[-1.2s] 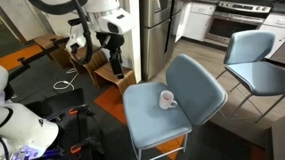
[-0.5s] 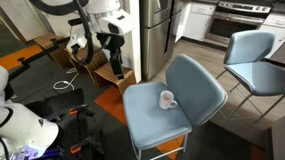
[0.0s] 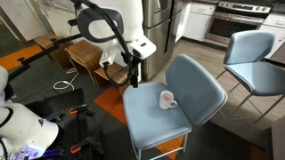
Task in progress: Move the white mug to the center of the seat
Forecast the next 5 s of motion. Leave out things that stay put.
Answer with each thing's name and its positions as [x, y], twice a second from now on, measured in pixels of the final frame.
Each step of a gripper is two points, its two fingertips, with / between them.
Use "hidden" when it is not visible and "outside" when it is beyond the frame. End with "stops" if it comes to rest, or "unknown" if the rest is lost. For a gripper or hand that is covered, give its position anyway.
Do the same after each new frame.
white mug: [167, 100] [167, 100] [167, 100] [167, 100] [167, 100] [167, 100] [164, 97] [162, 94] [158, 103] [155, 107] [152, 108]
gripper: [136, 86]/[136, 73] [150, 94]/[151, 82] [157, 100]/[159, 88] [163, 105]/[166, 94] [168, 108]/[171, 98] [172, 105]/[172, 102] [170, 103]/[170, 101] [163, 99]/[163, 97] [158, 107]/[158, 105] [155, 112]/[156, 111] [152, 111]/[153, 110]

